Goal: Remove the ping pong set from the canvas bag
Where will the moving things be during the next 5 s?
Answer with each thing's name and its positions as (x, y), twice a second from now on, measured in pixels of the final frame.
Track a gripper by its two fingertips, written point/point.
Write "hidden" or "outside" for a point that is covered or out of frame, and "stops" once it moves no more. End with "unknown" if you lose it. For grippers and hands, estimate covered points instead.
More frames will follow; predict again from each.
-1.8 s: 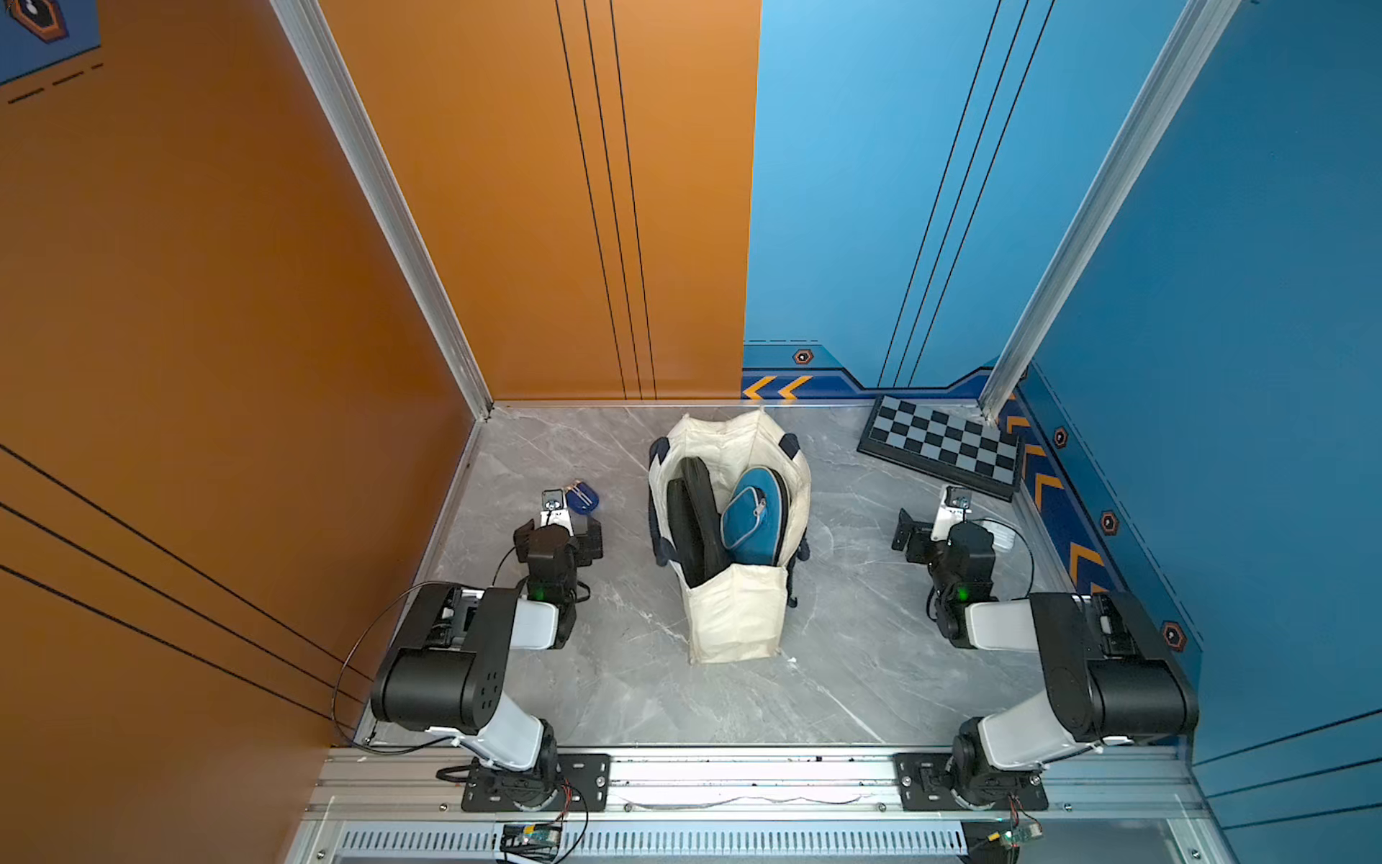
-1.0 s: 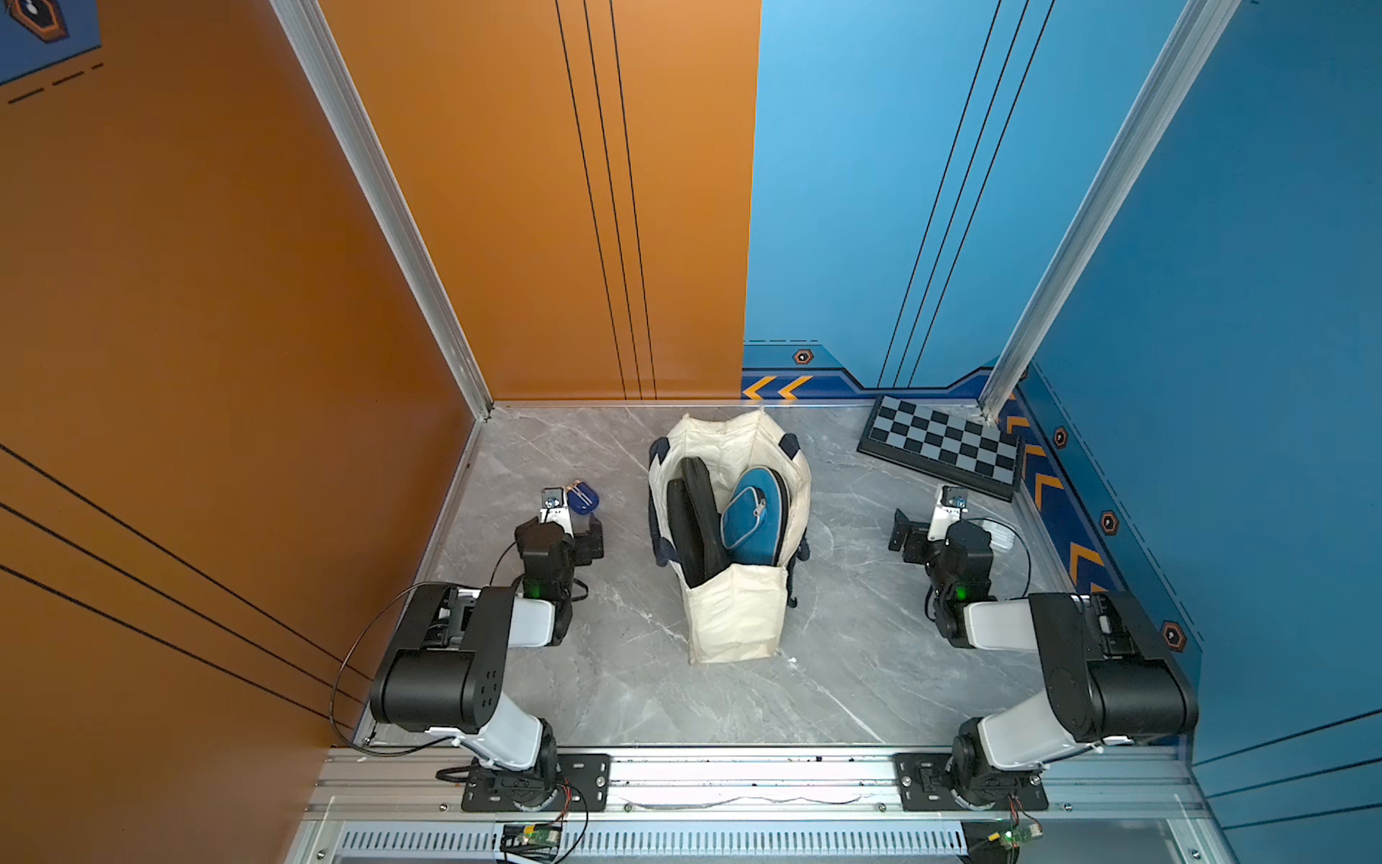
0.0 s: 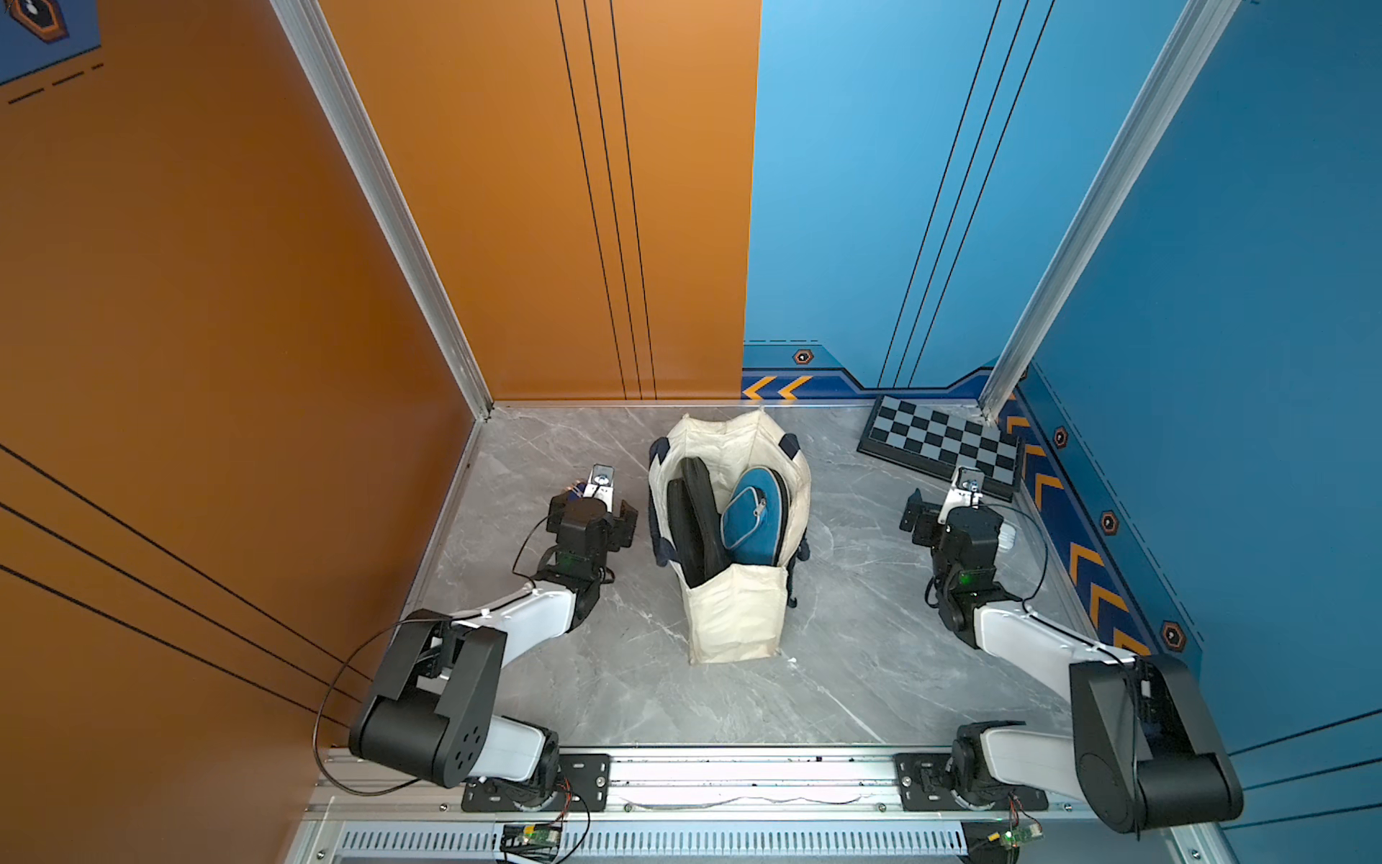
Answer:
robot's left gripper: (570, 495)/(622, 504) (588, 468)/(644, 476) (578, 478)/(638, 477) (580, 468)/(635, 461) (647, 484)/(685, 487) (662, 522)/(687, 526) (668, 540)/(686, 542) (668, 538)/(685, 540) (659, 513)/(674, 515) (648, 509)/(660, 510) (652, 512)/(663, 513)
robot's right gripper: (917, 492)/(975, 504) (925, 457)/(987, 475) (871, 444)/(934, 453) (760, 464)/(817, 453) (731, 491)/(782, 474) (736, 508)/(781, 491) (715, 498)/(750, 488) (737, 495)/(769, 488) (696, 492)/(729, 484) (680, 519)/(714, 508) (714, 502)/(741, 494)

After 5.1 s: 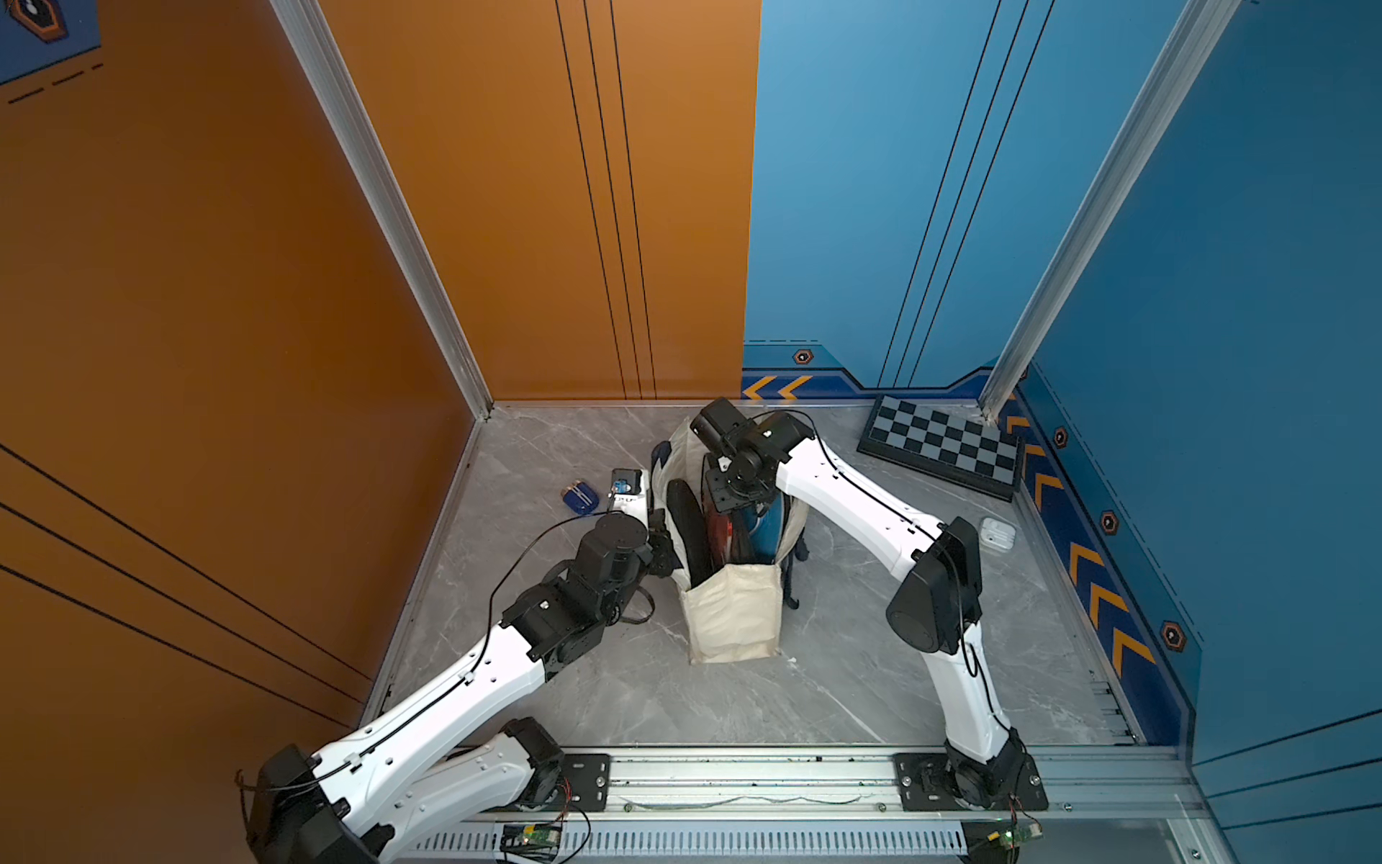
black case with red ping pong paddles: (719, 518) (722, 509) (725, 500) (735, 481) (773, 426) (882, 389) (1004, 432) (926, 472) (868, 479) (849, 493) (842, 504)
robot's left gripper: (654, 513)/(665, 514) (664, 515)/(674, 516) (669, 516)/(679, 517) (673, 512)/(683, 513) (670, 510)/(680, 512) (672, 506)/(683, 507) (679, 504)/(689, 506) stops
robot's right gripper: (721, 501)/(748, 493) (712, 503)/(736, 497) (709, 493)/(718, 491) (721, 452)/(730, 450) (765, 390)/(775, 388) (887, 342)/(899, 342) (1040, 397)/(1051, 402) (944, 433)/(951, 438) (880, 446)/(885, 449) (855, 466)/(859, 470) (849, 469)/(867, 484)

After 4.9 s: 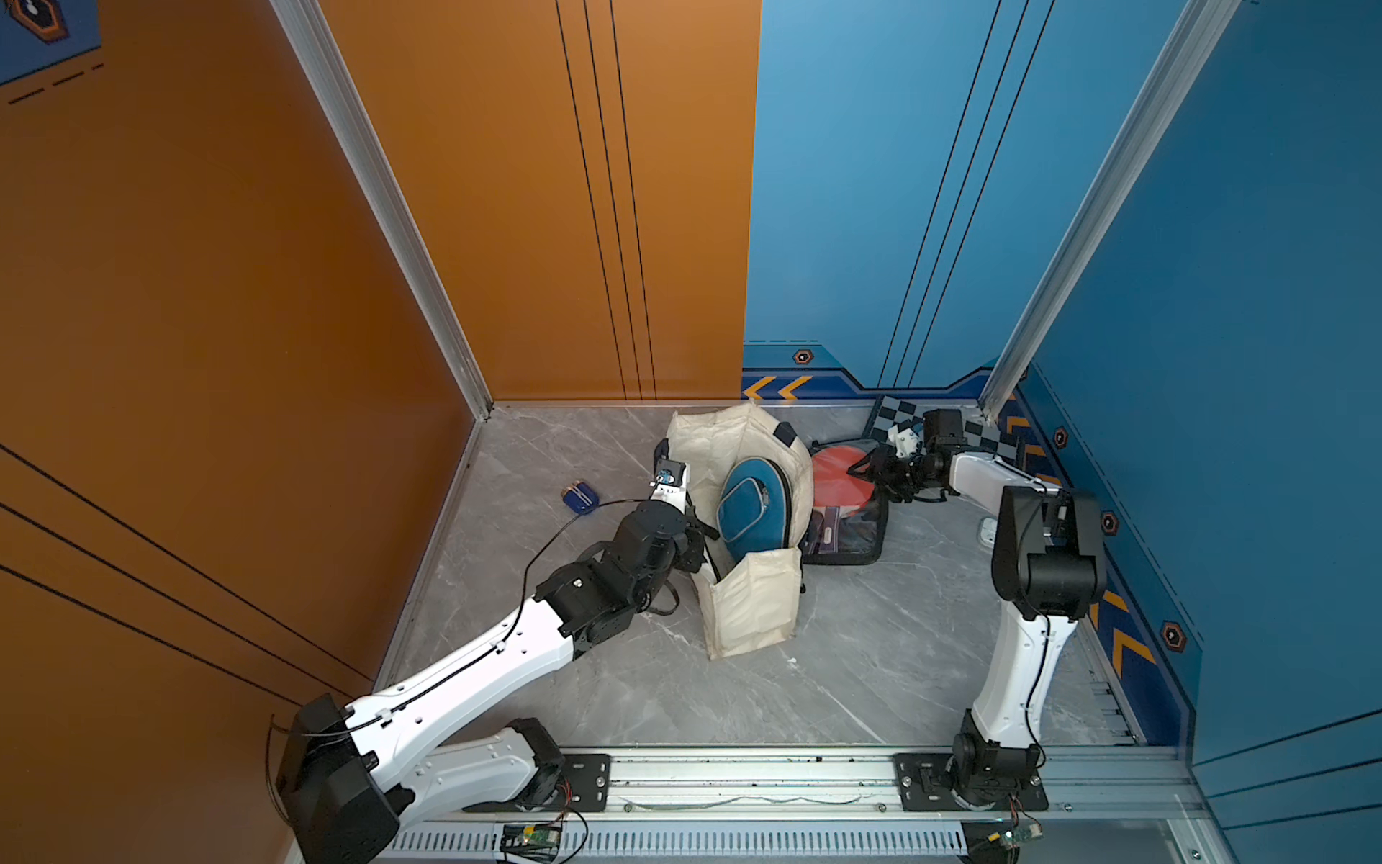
cream canvas tote bag: (741, 529) (741, 529) (740, 529) (738, 529) (736, 529) (736, 529) (732, 529) (737, 528) (750, 525) (762, 523) (767, 521)
black case with red ping pong paddles: (697, 529) (697, 529) (697, 529) (695, 529) (693, 529) (693, 529) (691, 530) (699, 519) (715, 499) (732, 480) (752, 476)
blue paddle case: (751, 510) (751, 510) (751, 510) (751, 510) (751, 510) (751, 510) (751, 511) (758, 510) (770, 507) (782, 503) (789, 503)
robot's left gripper: (685, 509)/(695, 511) (686, 510)/(696, 512) (688, 509)/(698, 511) (661, 489)/(672, 490) (609, 484)/(617, 481) (602, 517)/(608, 513) (600, 519)/(606, 515) (600, 519)/(606, 515) (603, 511)/(610, 507) (620, 515)/(628, 513) (642, 509)/(650, 508)
robot's right gripper: (849, 470)/(863, 483) (856, 468)/(875, 487) (890, 479)/(919, 496) (858, 418)/(899, 420) (733, 420)/(774, 409) (690, 488)/(726, 471) (676, 527)/(710, 509) (676, 521)/(702, 510) (702, 495)/(703, 495) (732, 450)/(733, 450) (752, 468)/(753, 468)

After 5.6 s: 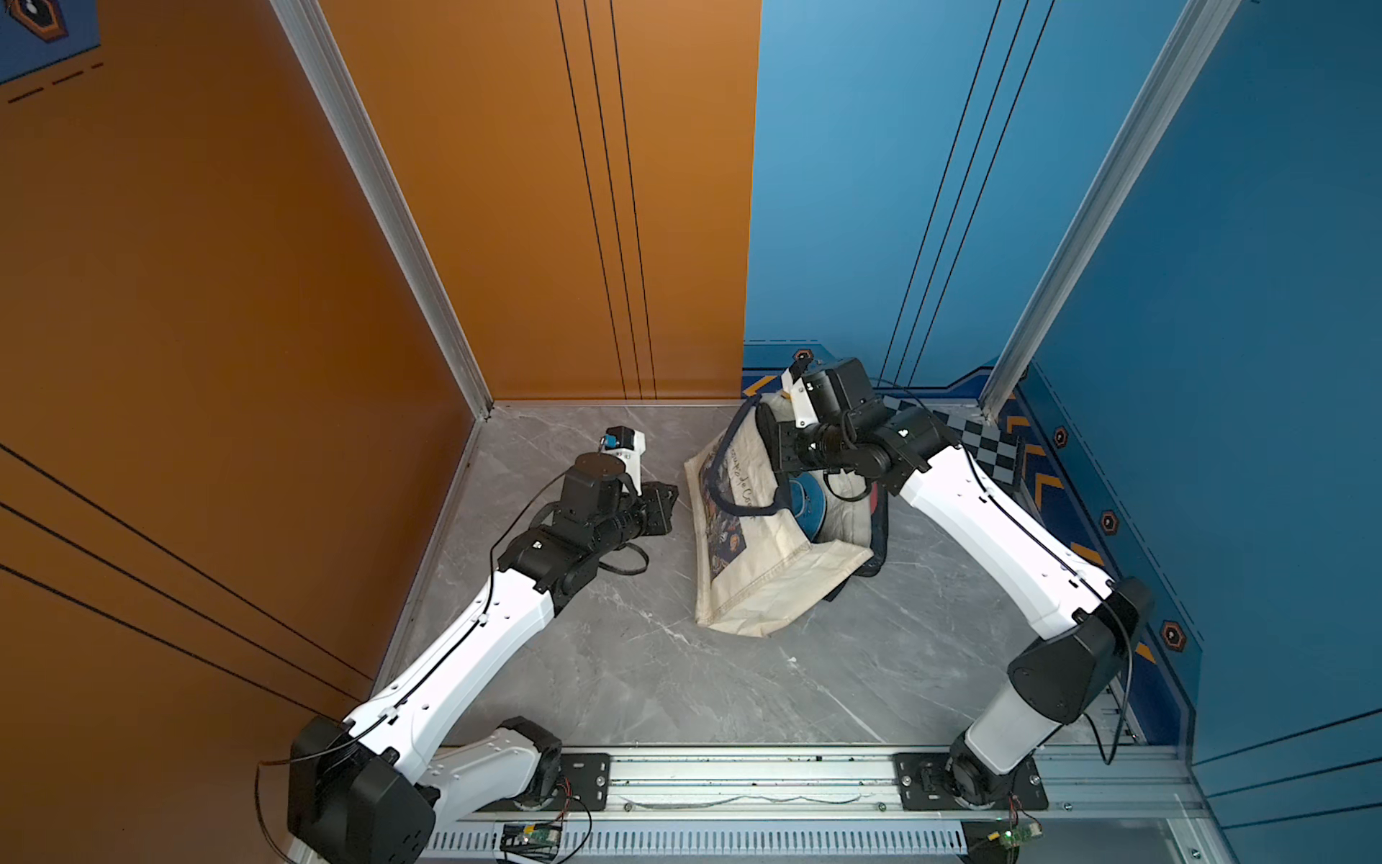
cream canvas tote bag: (773, 518) (780, 522) (791, 524) (784, 525) (757, 537) (731, 550) (727, 553) (731, 557) (756, 540) (747, 540) (689, 562)
black case with red ping pong paddles: (844, 512) (844, 512) (844, 512) (844, 512) (844, 512) (844, 512) (844, 512) (844, 512) (868, 512) stops
black case with red ping pong paddles: (775, 471) (817, 475) (839, 492) (818, 484) (770, 480) (751, 497) (751, 505) (766, 507) (790, 497) (771, 495) (739, 518)
blue paddle case: (797, 503) hidden hidden hidden (771, 525) hidden hidden hidden hidden hidden hidden
robot's left gripper: (669, 493)/(678, 493) (691, 490)/(699, 490) (696, 492)/(705, 492) (710, 465)/(734, 466) (717, 425)/(747, 421) (710, 429)/(736, 428) (715, 442)/(738, 444) (731, 441)/(733, 441) (782, 415)/(785, 415) (706, 421)/(709, 421) (661, 455)/(663, 455)
robot's right gripper: (772, 446)/(773, 446) (823, 452)/(824, 452) (834, 468)/(835, 469) (806, 464)/(807, 464) (756, 475)/(757, 475) (751, 487)/(752, 487) (754, 489)/(755, 489) (779, 490)/(780, 490) (799, 482)/(800, 482) (776, 478)/(777, 478) (749, 500)/(750, 500)

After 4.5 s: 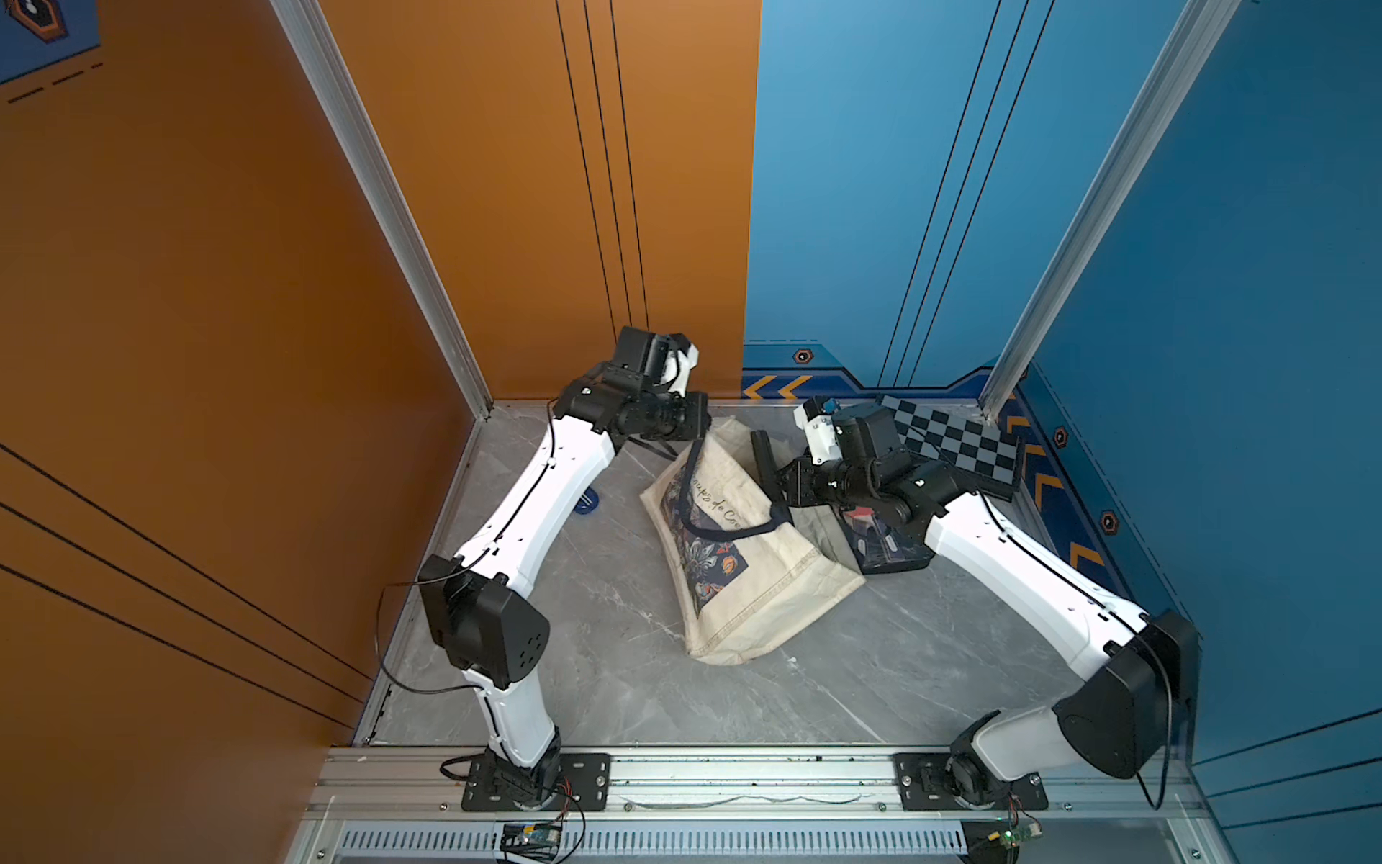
cream canvas tote bag: (747, 540) (689, 562) (687, 560) (688, 559) (692, 559) (695, 559) (710, 542) (757, 490) (748, 478) stops
black case with red ping pong paddles: (771, 495) (739, 518) (745, 520) (749, 525) (757, 531) (762, 534) (782, 529) (850, 496) (929, 513) (967, 554) (966, 601)
robot's left gripper: (706, 421)/(709, 421) (661, 455)/(663, 455) (690, 437)/(691, 437) (696, 444)/(697, 443) (708, 451)/(710, 451) (712, 448)/(714, 448) (736, 439)/(738, 439) (757, 371)/(759, 371) (740, 357)/(742, 357) stops
robot's right gripper: (776, 478)/(777, 478) (749, 500)/(750, 500) (738, 497)/(738, 497) (754, 500)/(772, 507) (768, 491)/(779, 508) (761, 499)/(773, 517) (767, 516)/(772, 518) (854, 460)/(860, 463) (952, 481)/(958, 486) (1006, 520)/(1012, 528) (1001, 591)/(1006, 600)

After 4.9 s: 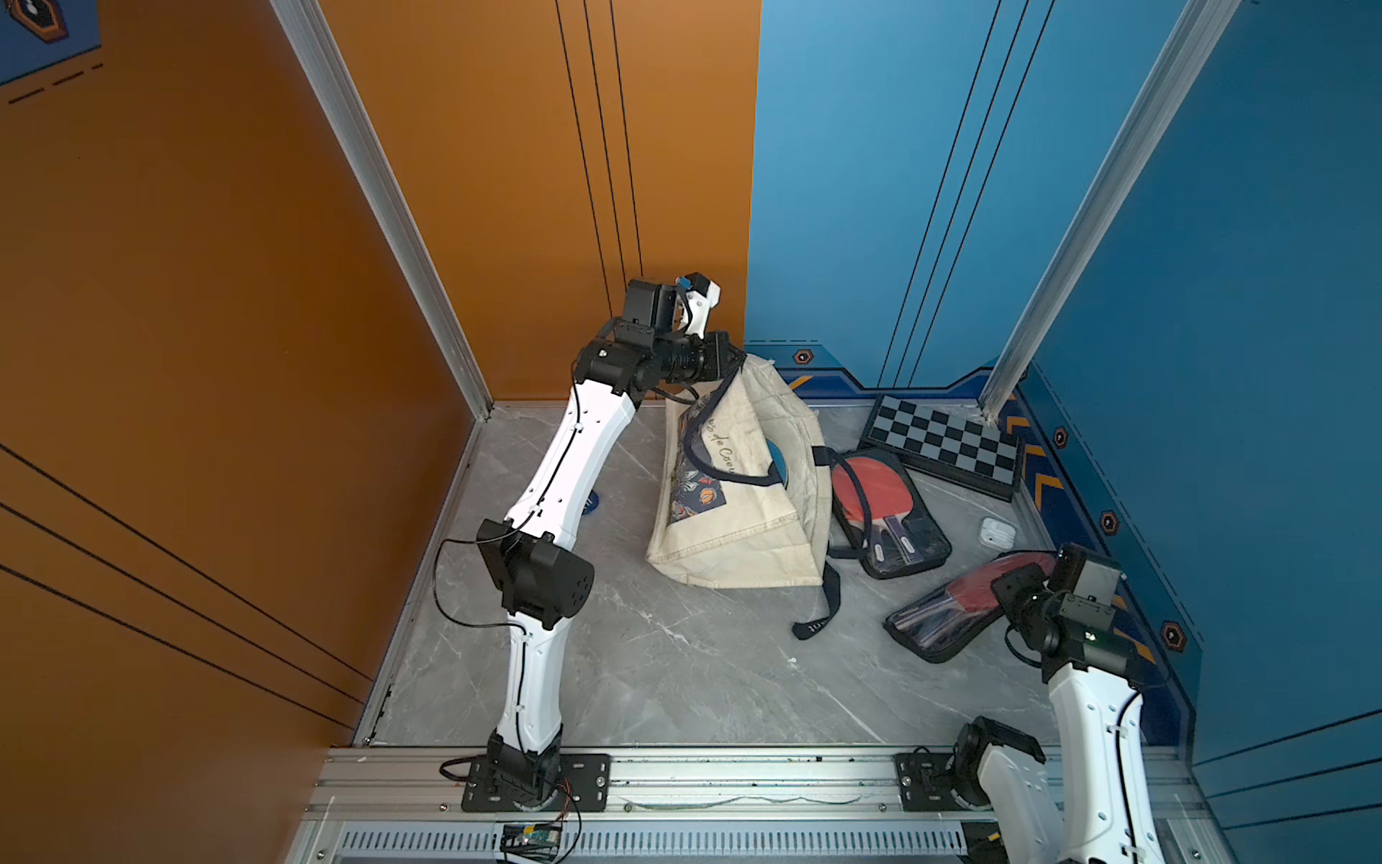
cream canvas tote bag: (741, 477) (743, 471) (749, 471) (751, 472) (751, 474) (754, 478) (758, 457) (772, 461) (782, 474) (787, 475) (793, 475)
black case with red ping pong paddles: (970, 603) (950, 594) stops
blue paddle case: (769, 477) hidden hidden hidden hidden hidden (786, 449) (792, 461) (800, 470) stops
robot's left gripper: (740, 356)/(742, 356) (743, 353)/(745, 353) (752, 352)/(754, 352) (760, 358)/(762, 357) (762, 359)/(764, 358) (772, 362)/(774, 362) (731, 347)/(733, 347) (705, 390)/(707, 390) (708, 391)/(710, 392) (721, 387)/(723, 388) (722, 386)/(724, 386)
robot's right gripper: (1005, 582)/(1010, 591) (986, 573)/(993, 589) (955, 581)/(973, 622) (963, 543)/(1009, 588) (859, 479)/(902, 496) (820, 482)/(848, 496) (816, 440)/(817, 440) (813, 426)/(814, 426) (814, 418)/(854, 421) (788, 408)/(836, 403) (798, 430)/(843, 430)

